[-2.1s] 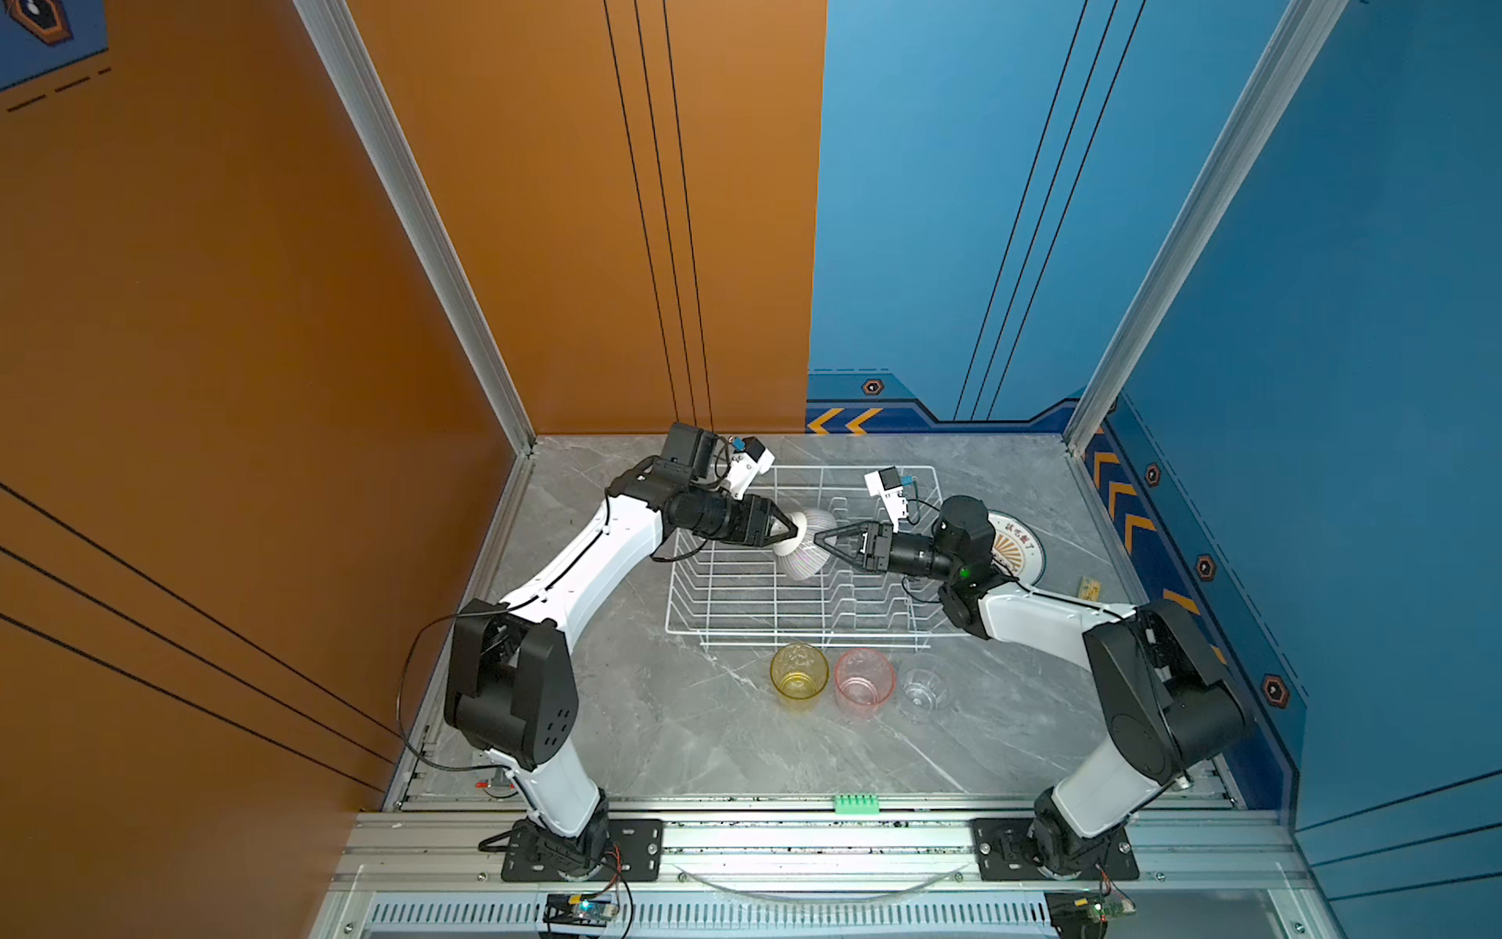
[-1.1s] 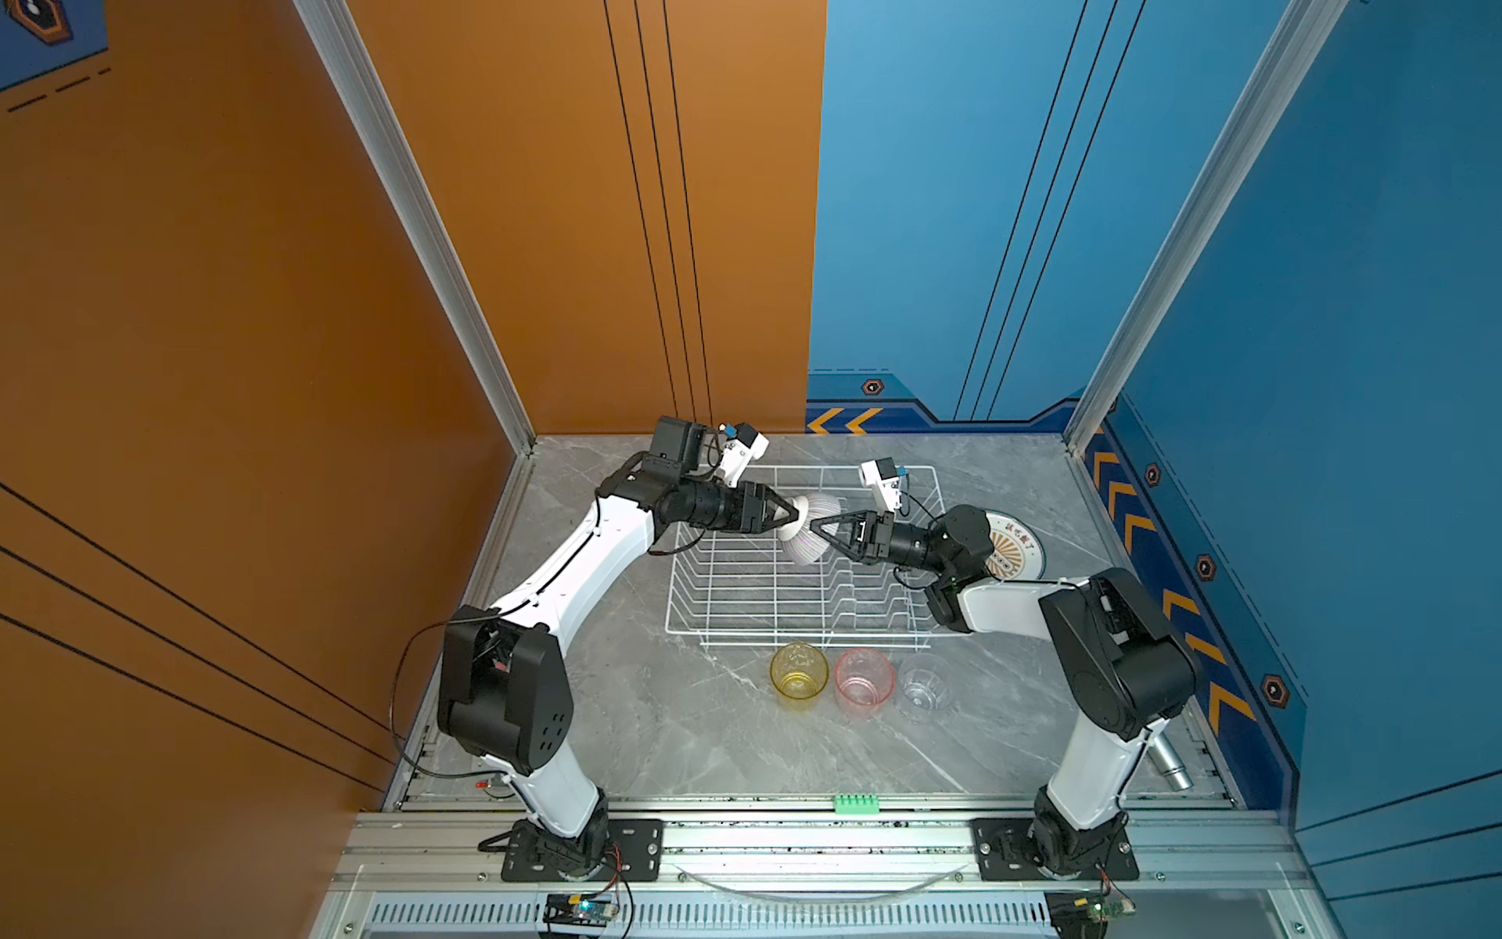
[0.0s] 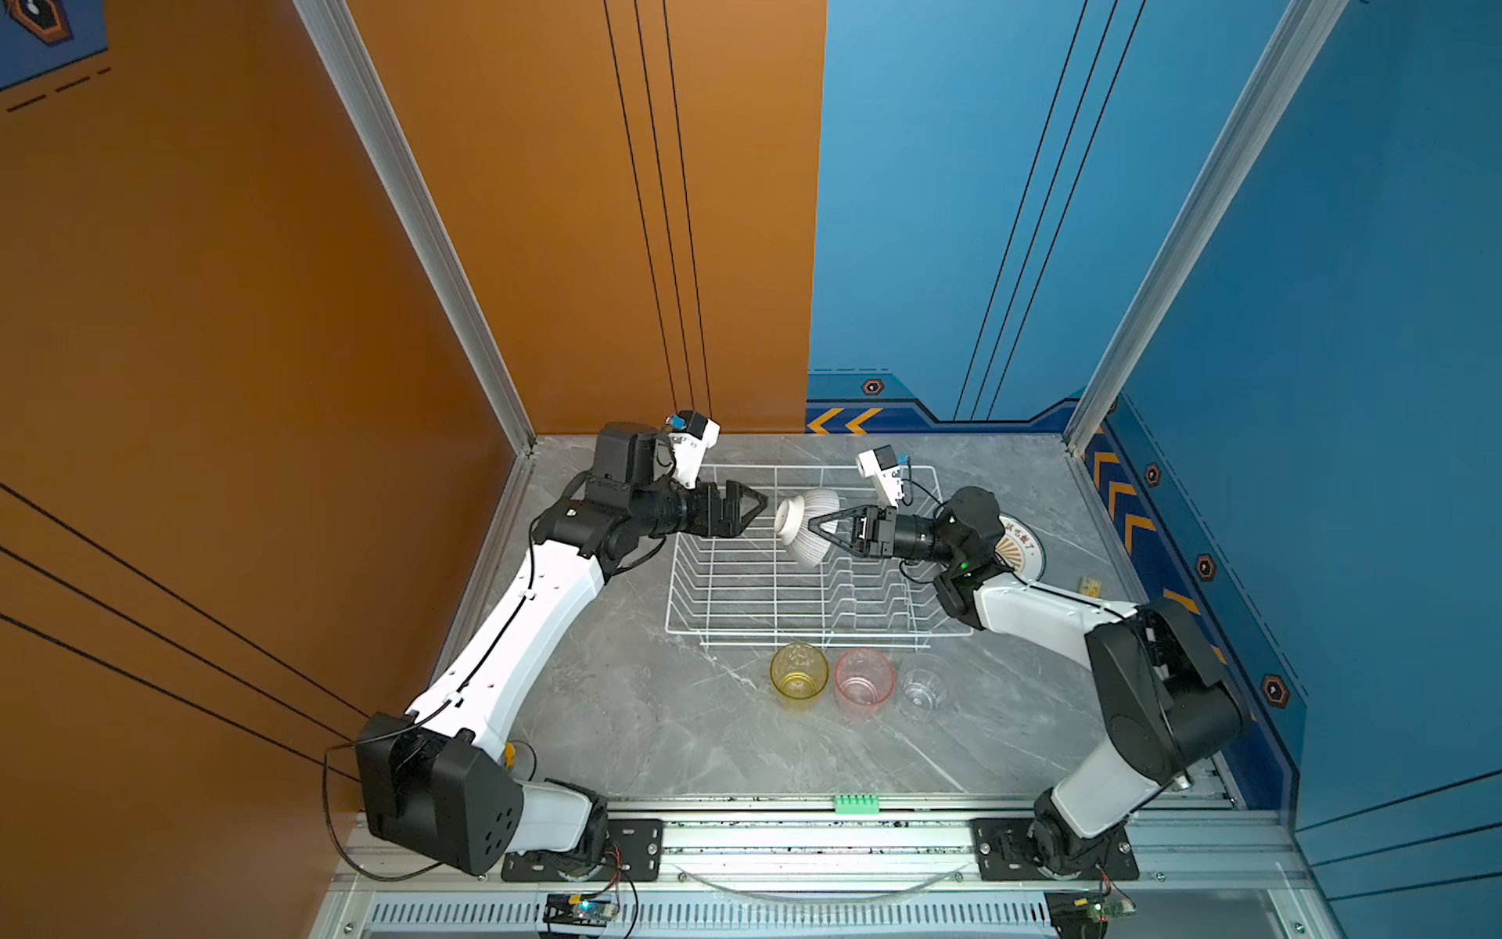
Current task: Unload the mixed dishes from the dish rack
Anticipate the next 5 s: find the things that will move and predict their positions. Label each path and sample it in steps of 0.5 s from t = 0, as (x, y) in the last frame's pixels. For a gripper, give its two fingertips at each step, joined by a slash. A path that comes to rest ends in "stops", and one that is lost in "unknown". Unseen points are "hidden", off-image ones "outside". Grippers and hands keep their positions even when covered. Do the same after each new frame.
pale pink patterned bowl: (805, 526) (776, 556) (748, 650) (727, 689) (723, 697) (728, 692) (729, 686) stops
robot's left gripper: (721, 496)/(766, 502) (676, 510)/(727, 513) (648, 512)/(701, 510) stops
robot's right gripper: (810, 524)/(810, 525) (772, 596)/(773, 594) (744, 719)/(744, 716) (726, 744)/(726, 742) (732, 740)/(732, 737) (742, 728)/(741, 726) (740, 726)/(739, 723) (740, 716)/(740, 714) (740, 713)/(737, 704) (742, 721)/(736, 694) (736, 718)/(731, 684)

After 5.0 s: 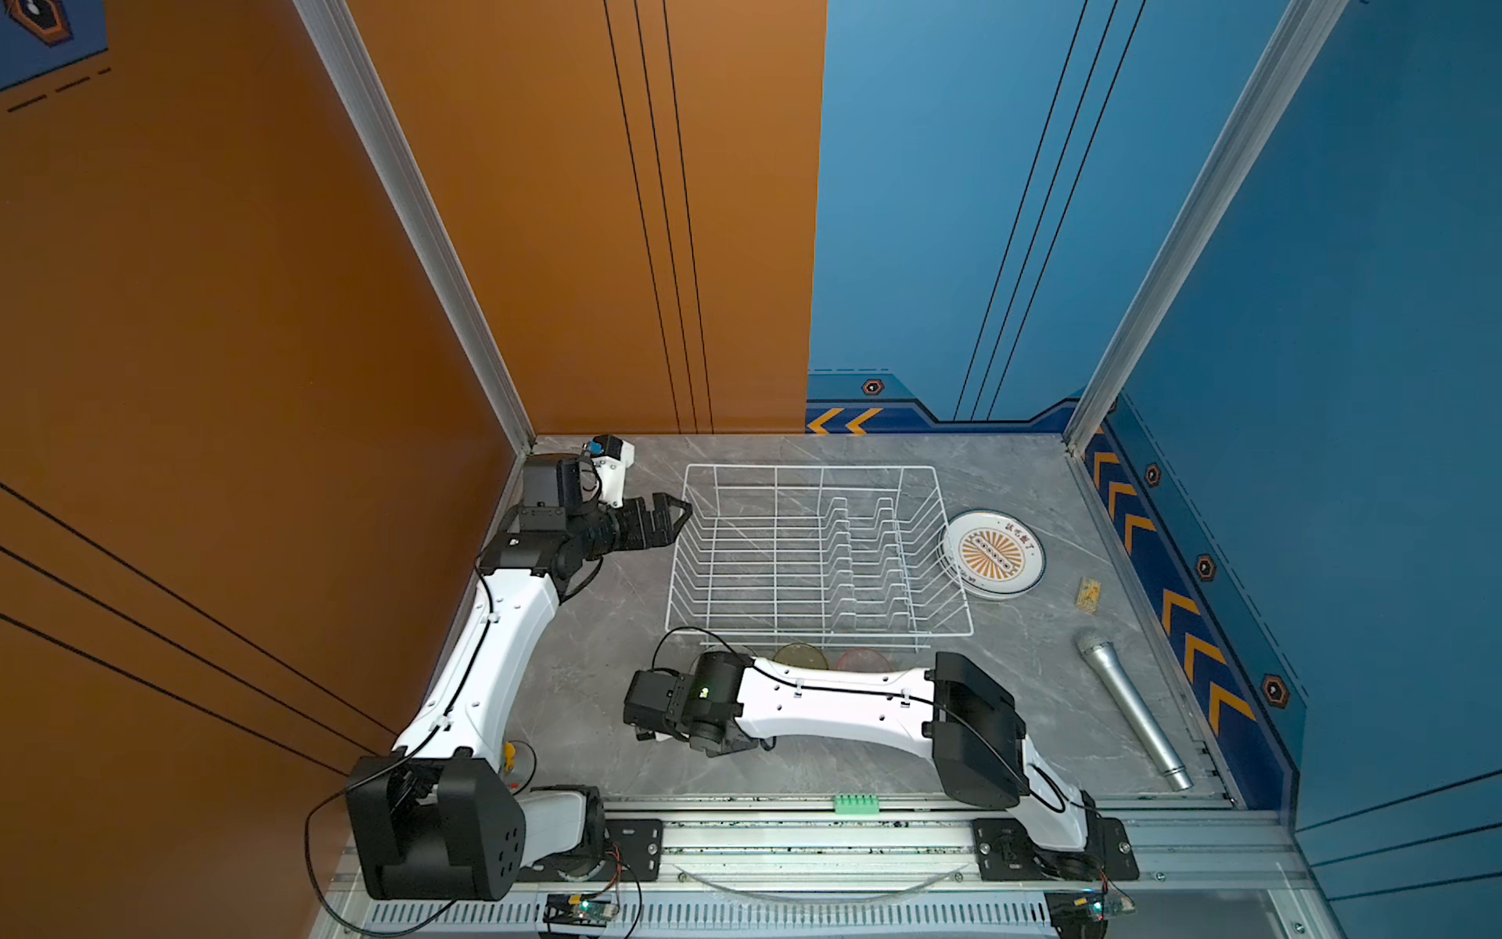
robot's left gripper: (641, 514)/(689, 510) (640, 515)/(688, 511) (630, 520)/(678, 514) (605, 529)/(658, 524) (599, 551)/(652, 551) (611, 567)/(663, 572) stops
robot's right gripper: (736, 718)/(731, 684) (731, 691)/(730, 653) (835, 576)/(868, 535) (995, 526)/(1062, 535) (1000, 535)/(1062, 553) (1000, 544)/(1060, 563) (1009, 562)/(1069, 583) (986, 562)/(1045, 574) stops

